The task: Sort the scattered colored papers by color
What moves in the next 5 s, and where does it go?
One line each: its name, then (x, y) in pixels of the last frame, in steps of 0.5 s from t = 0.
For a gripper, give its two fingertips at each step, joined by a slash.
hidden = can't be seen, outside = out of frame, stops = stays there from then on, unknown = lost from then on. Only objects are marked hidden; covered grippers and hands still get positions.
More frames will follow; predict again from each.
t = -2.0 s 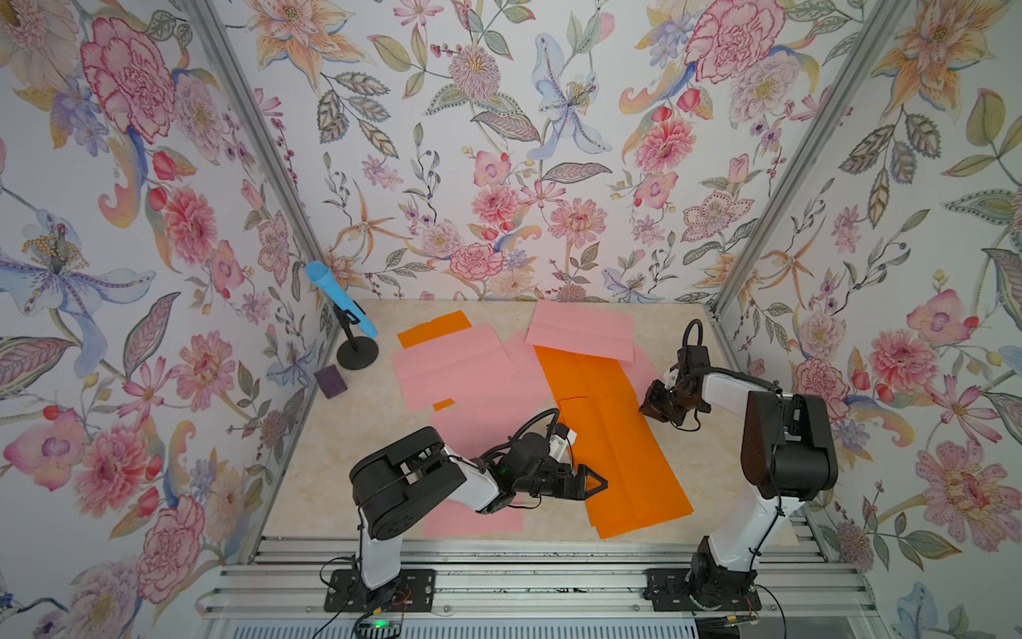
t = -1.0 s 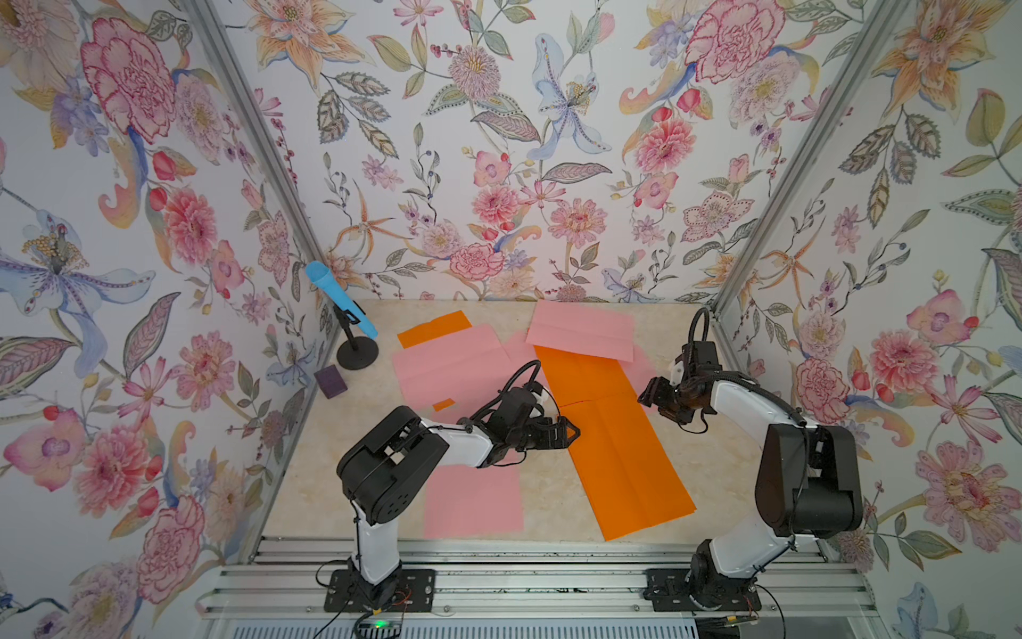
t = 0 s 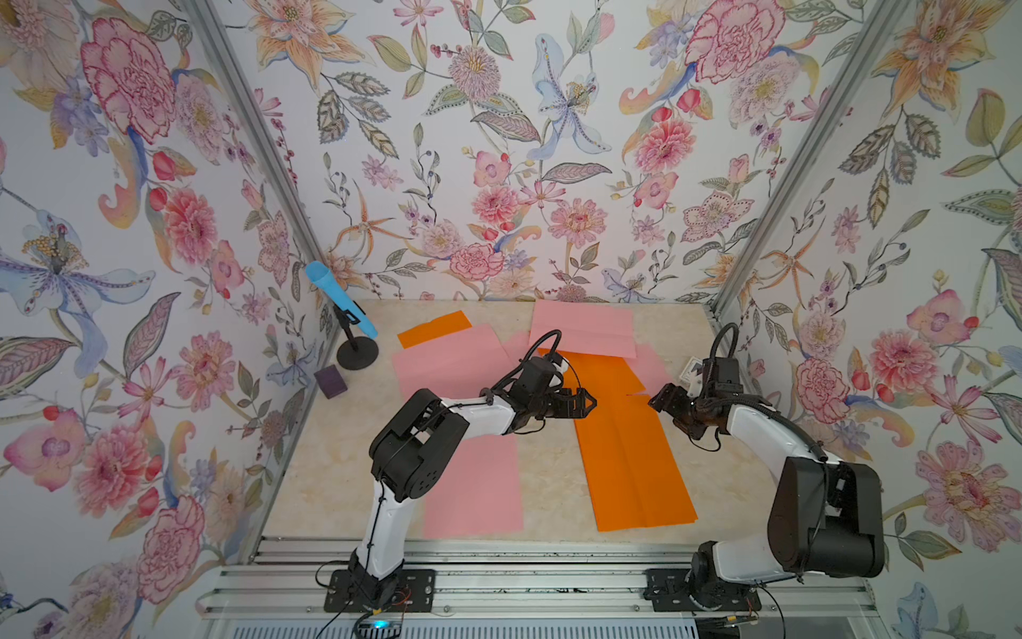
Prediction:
pink paper sheet: (583, 329) (583, 328) (582, 327) (581, 328) (580, 329) (579, 325) (576, 323) (566, 325) (538, 327) (507, 361) (490, 363)
pink paper sheet: (452, 366) (452, 366) (452, 366) (452, 366) (452, 366) (452, 366) (452, 366) (450, 367) (443, 372) (430, 379) (430, 379)
robot's left gripper: (564, 403)/(595, 402) (523, 371)/(557, 371) (490, 386)/(524, 384) (484, 383)/(517, 379) (486, 385)/(518, 381) (486, 386)/(518, 382) (486, 386)/(518, 383) (484, 387)/(517, 383) (462, 379)/(496, 376) (436, 395)/(472, 389) (416, 399)/(454, 390)
robot's right gripper: (650, 403)/(673, 422) (598, 361)/(615, 385) (585, 334)/(591, 357) (591, 336)/(594, 358) (586, 340)/(588, 362) (586, 337)/(587, 354) (588, 344)/(588, 345) (583, 339)/(583, 340) (558, 322)/(559, 322) (511, 349)/(512, 349) (474, 355)/(475, 355)

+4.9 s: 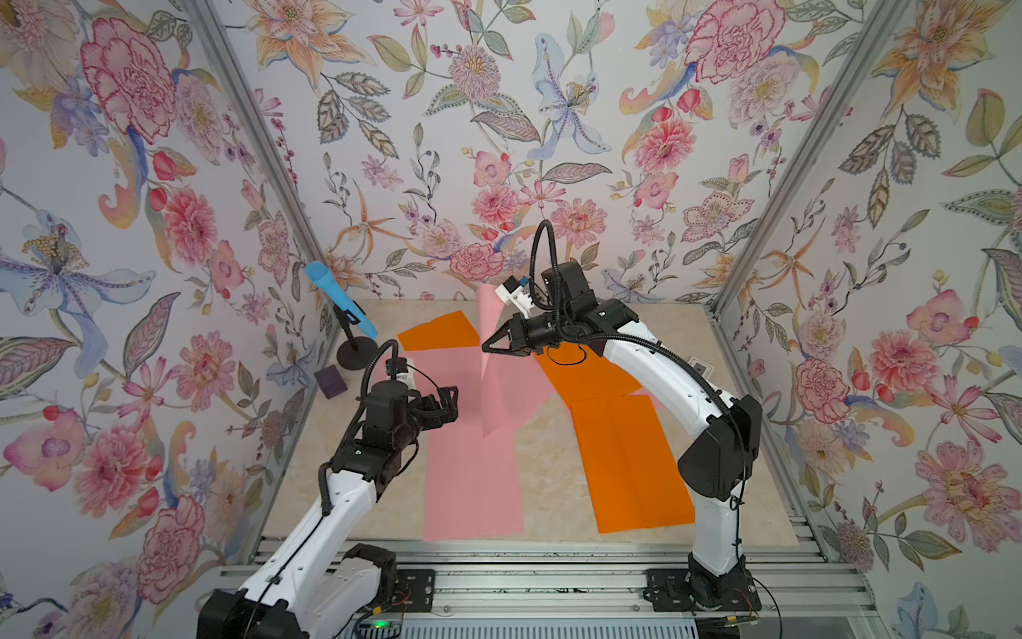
pink paper sheet: (495, 359) (457, 390) (472, 448) (469, 457) (467, 464) (470, 465) (473, 465) stops
robot's left gripper: (419, 398)/(456, 390) (402, 406)/(438, 393) (408, 413)/(442, 399) (420, 433)/(454, 420) (423, 437)/(457, 424) (416, 463)/(449, 445) (424, 475)/(454, 456) (423, 459)/(458, 443) (404, 431)/(436, 412) (405, 418)/(434, 398) (407, 406)/(435, 387)
robot's right gripper: (483, 348)/(483, 348) (472, 394)/(473, 394) (503, 462)/(504, 462) (492, 452)/(492, 452) (502, 448)/(514, 455) (509, 444)/(534, 444) (492, 427)/(517, 429) (500, 416)/(525, 419) (486, 376)/(514, 380) (482, 363)/(501, 371) (476, 356)/(490, 367)

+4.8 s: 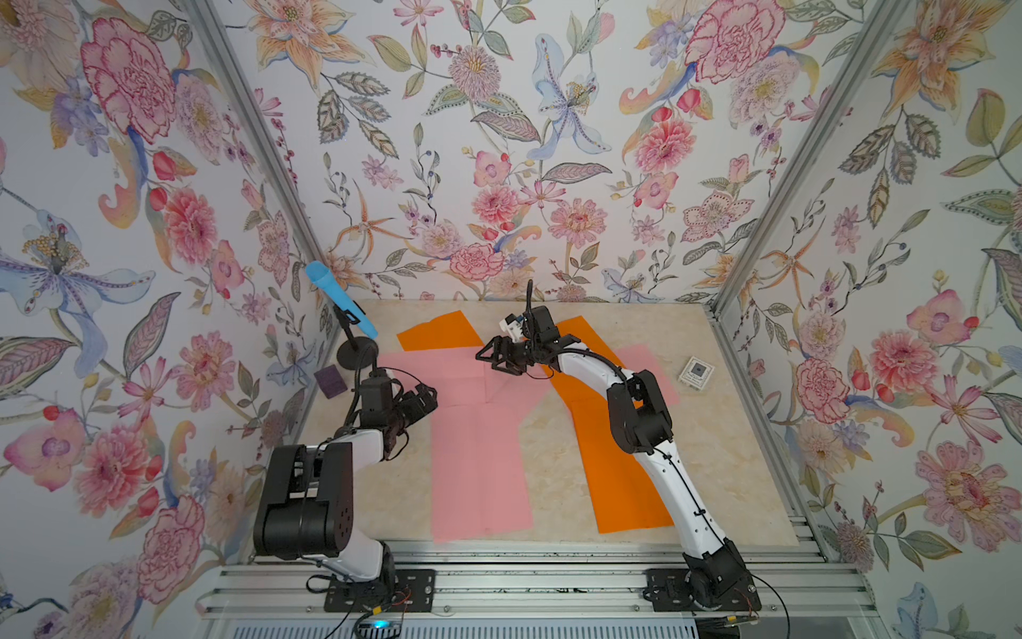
pink paper sheet: (430, 379) (432, 375) (433, 372) (435, 370) (442, 359) (464, 334) (488, 326) (499, 329) (504, 329) (506, 338) (507, 344)
robot's left gripper: (407, 411)/(435, 392) (409, 408)/(436, 389) (411, 406)/(438, 388) (413, 405)/(439, 387) (412, 388)/(437, 370) (446, 403)/(460, 380) (471, 386)/(473, 363) (481, 363)/(478, 342) (482, 356)/(480, 349) (482, 359)/(482, 359) (501, 329)/(501, 328)
robot's right gripper: (476, 356)/(491, 366) (473, 353)/(486, 364) (468, 355)/(477, 364) (473, 360)/(477, 363) (485, 351)/(485, 352) (493, 308)/(494, 309) (516, 310)/(517, 311) (532, 316)/(532, 317) (534, 324)/(535, 324) (538, 324)/(543, 329) (579, 320)/(591, 333)

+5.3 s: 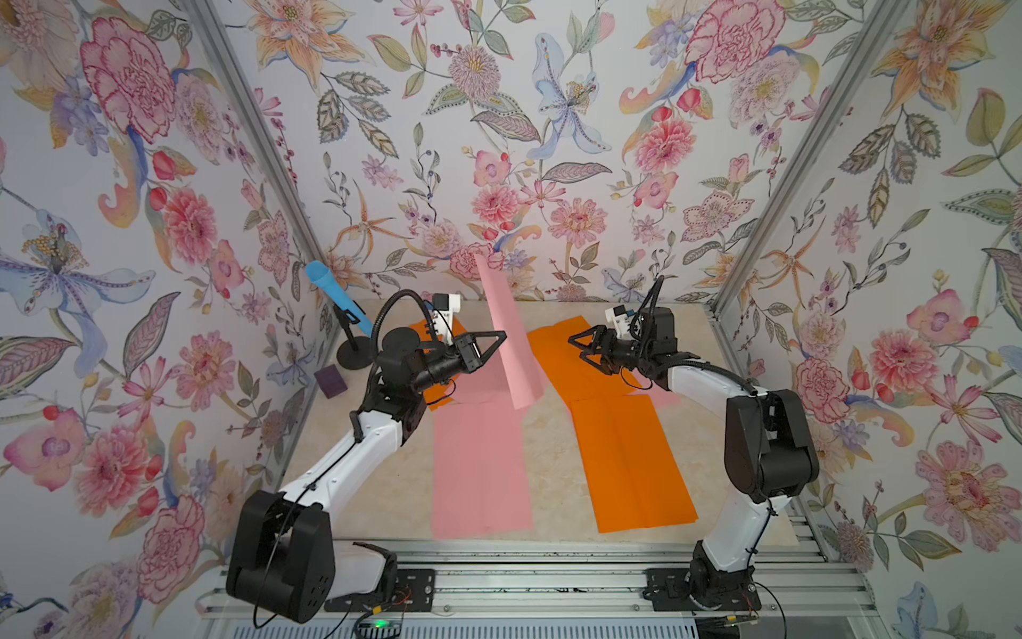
pink paper sheet: (511, 335) (508, 444) (497, 450) (486, 456) (481, 458) stops
robot's left gripper: (505, 336)/(505, 335) (484, 443)/(484, 443) (463, 447)/(463, 447) (445, 456)/(449, 455) (411, 456)/(448, 443) (418, 458)/(451, 441) (412, 429)/(445, 414) (477, 379)/(504, 369) (518, 361)/(538, 346) (539, 360)/(561, 345) (538, 370)/(561, 355)
robot's right gripper: (569, 340)/(580, 355) (558, 348)/(565, 364) (530, 386)/(542, 399) (516, 427)/(536, 434) (507, 445)/(530, 450) (499, 459)/(522, 462) (538, 410)/(565, 418) (577, 344)/(602, 357) (598, 329)/(620, 343) (595, 331)/(613, 345) (594, 332)/(611, 346)

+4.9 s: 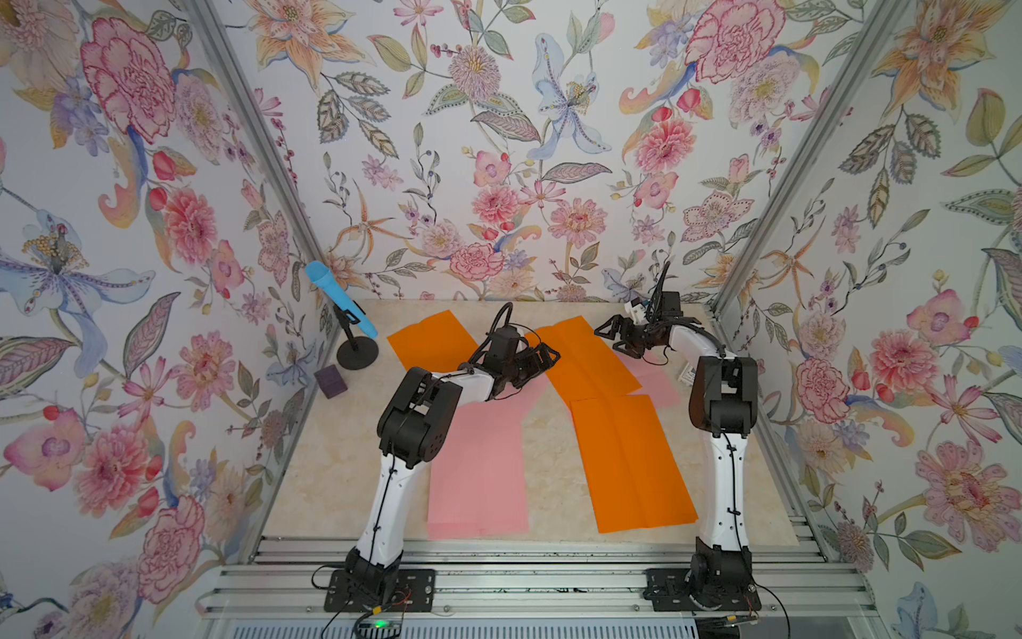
orange paper sheet: (581, 359) (584, 359) (588, 358) (586, 358) (584, 355) (580, 351) (565, 330) (577, 308) (632, 324) (612, 411) (601, 425)
robot's left gripper: (536, 371)/(560, 356) (544, 366)/(567, 350) (556, 348)/(576, 333) (557, 347)/(578, 332) (550, 354)/(559, 350) (546, 324)/(547, 324) (537, 300)/(537, 300) (585, 280)/(586, 279) (638, 310)/(638, 310) (588, 391)/(588, 391) (591, 407)/(591, 407)
robot's right gripper: (595, 332)/(612, 346) (593, 334)/(608, 348) (593, 335)/(607, 349) (593, 335)/(607, 349) (593, 335)/(608, 349) (595, 335)/(610, 349) (605, 324)/(623, 339) (622, 335)/(639, 354) (669, 343)/(685, 368) (665, 361)/(682, 386) (645, 383)/(666, 405)

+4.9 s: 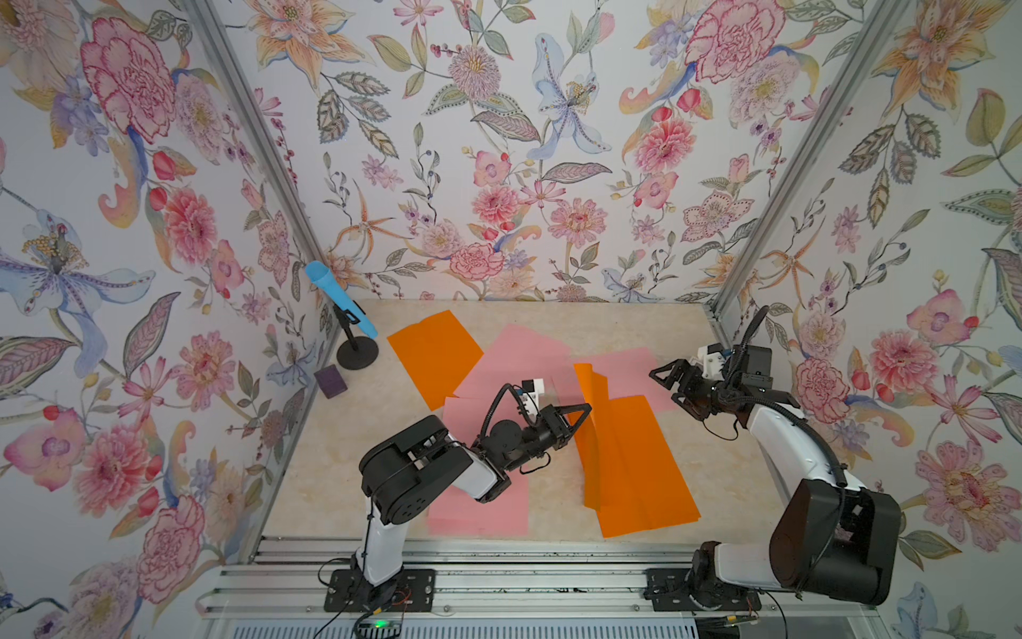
orange paper sheet: (596, 433) (624, 394) (663, 383) (650, 449) (641, 460) stops
robot's left gripper: (590, 408)/(590, 408) (630, 362)/(630, 362) (636, 363)/(636, 362) (622, 419)/(622, 418) (609, 440)/(609, 440) (597, 435)/(597, 434) (585, 438)/(586, 438) (585, 433)/(601, 414) (561, 433)/(585, 419) (565, 435)/(588, 420) (573, 429)/(595, 413)
robot's right gripper: (651, 374)/(672, 396) (642, 403)/(653, 429) (706, 378)/(708, 404) (693, 381)/(695, 409) (673, 387)/(683, 414) (663, 391)/(675, 417) (661, 393)/(675, 418) (659, 408)/(678, 436) (661, 414)/(682, 443) (657, 409)/(677, 439) (653, 413)/(671, 444)

